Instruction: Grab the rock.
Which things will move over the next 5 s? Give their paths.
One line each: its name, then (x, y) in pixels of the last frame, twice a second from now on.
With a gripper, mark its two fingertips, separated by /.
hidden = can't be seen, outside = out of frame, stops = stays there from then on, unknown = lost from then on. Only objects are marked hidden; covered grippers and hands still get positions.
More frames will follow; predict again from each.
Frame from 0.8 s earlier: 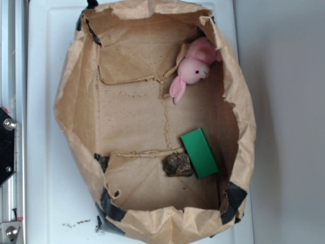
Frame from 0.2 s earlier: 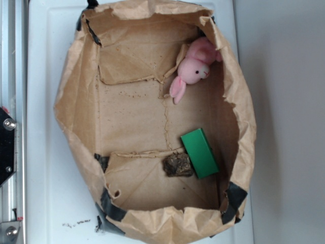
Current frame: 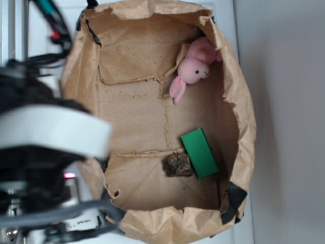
robot gripper: (43, 140)/(53, 224) (136, 119)/(146, 194) (161, 103)/(172, 172) (161, 98)/(173, 164) (159, 101)/(171, 162) (158, 114)/(171, 172) (157, 126)/(170, 184) (159, 132)/(173, 189) (165, 139)/(181, 194) (162, 143)/(180, 196) (154, 148)/(173, 197)

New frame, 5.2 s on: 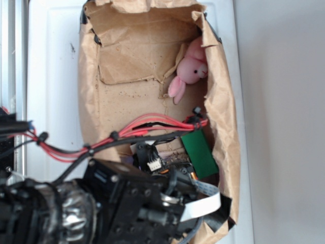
dark brown rock: (178, 165) (178, 165) (178, 165) (178, 165) (178, 165) hidden hidden hidden hidden hidden (153, 121)
green rectangular block: (200, 153) (200, 153) (200, 153) (200, 153) (200, 153) (206, 152) (209, 151) (210, 151) (209, 151) (207, 153) (206, 154)
robot gripper: (151, 152)/(170, 199) (154, 154)/(172, 200) (153, 154)/(172, 200) (155, 154)/(173, 200) (156, 154)/(174, 200) (171, 152)/(188, 193) (179, 154)/(194, 189) (183, 156)/(196, 187) (181, 154)/(193, 184) (169, 126)/(182, 164) (161, 109)/(175, 152)

